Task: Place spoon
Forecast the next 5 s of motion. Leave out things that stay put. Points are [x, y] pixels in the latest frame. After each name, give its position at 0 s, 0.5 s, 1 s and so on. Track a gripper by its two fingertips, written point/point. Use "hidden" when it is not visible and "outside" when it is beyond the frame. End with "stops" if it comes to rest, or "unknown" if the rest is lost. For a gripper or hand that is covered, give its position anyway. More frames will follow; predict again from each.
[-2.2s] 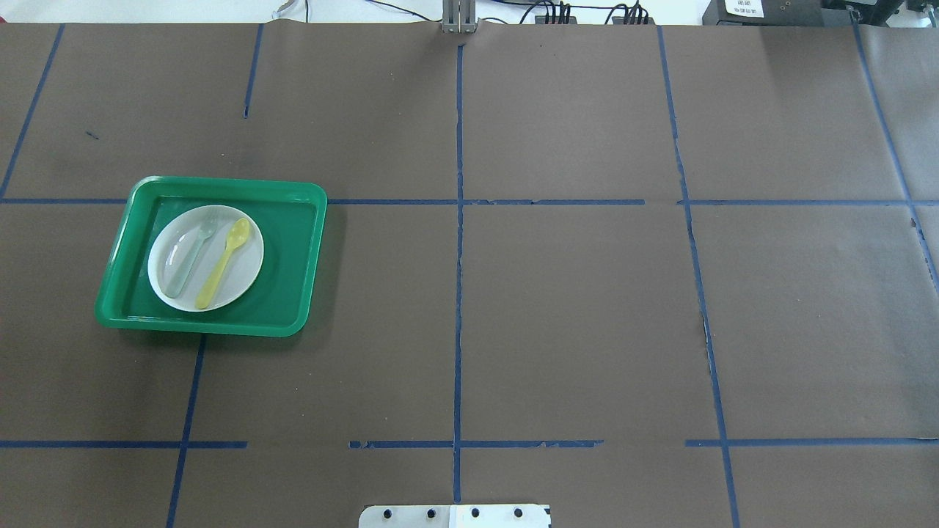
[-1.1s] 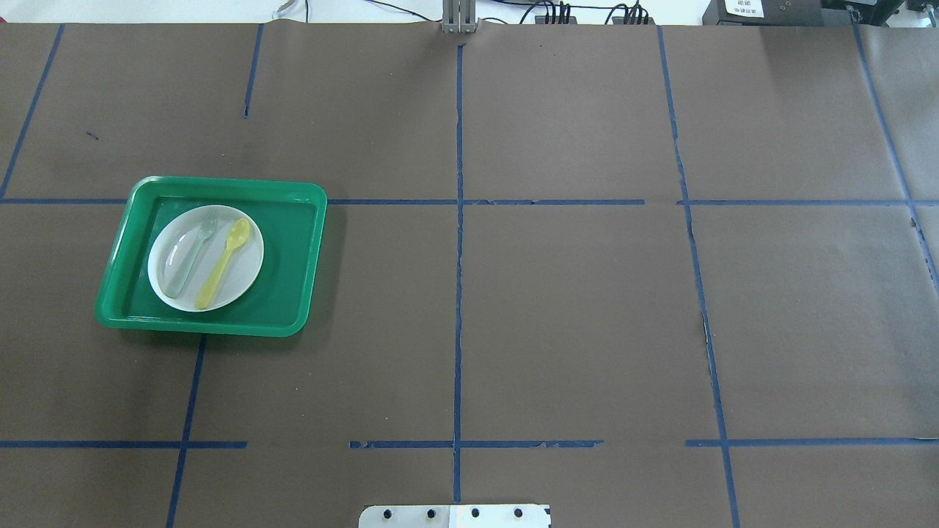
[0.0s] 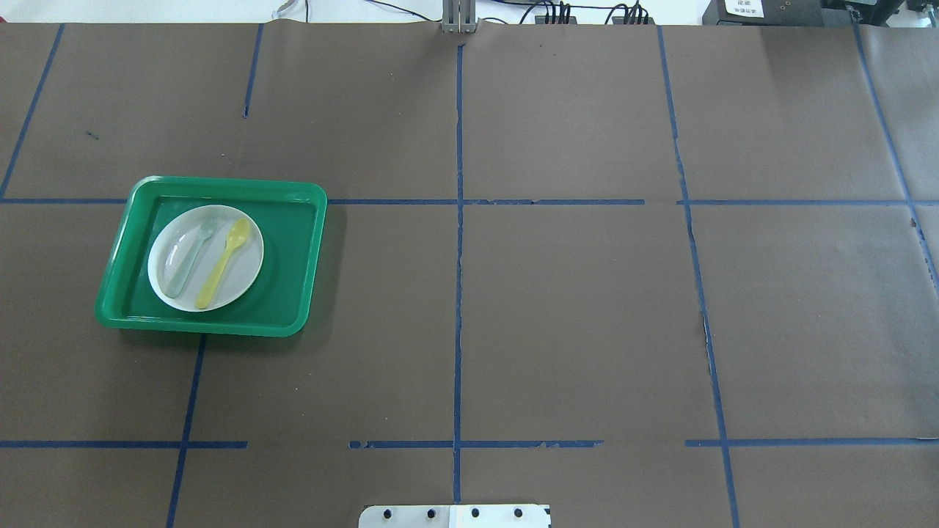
robot's left gripper: outside [44, 217]/[100, 229] [138, 247]/[186, 259] [172, 244]/[213, 256] [187, 248]/[223, 259] [197, 249]/[233, 261] [203, 256]/[237, 267] [209, 259]/[236, 269] [209, 260]/[235, 269] [209, 263]/[233, 271] [219, 266]/[227, 268]

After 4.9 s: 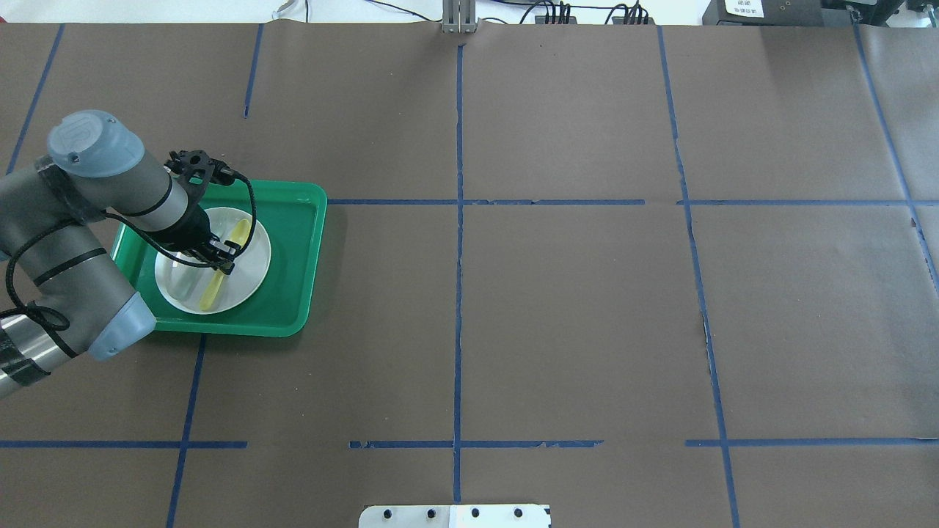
yellow plastic spoon: [226, 263] [240, 255] [255, 248] [269, 241] [275, 247] [281, 255] [285, 257] stops
robot's left gripper: [218, 266]/[227, 269] [220, 263]/[228, 266] [238, 245]/[247, 245] [263, 247]/[273, 246] [270, 252]/[279, 250] [276, 261]/[285, 260] [279, 263]/[288, 262] [276, 263]/[291, 262] [267, 232]/[286, 230] [193, 170]/[218, 169] [14, 107]/[56, 112]

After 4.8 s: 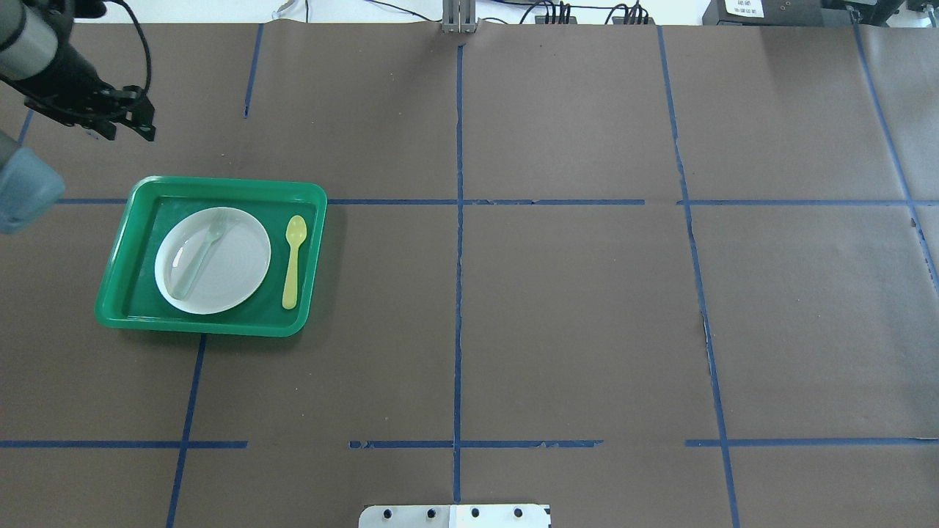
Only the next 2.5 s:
robot's left gripper: [109, 133]/[147, 135] outside outside outside outside outside

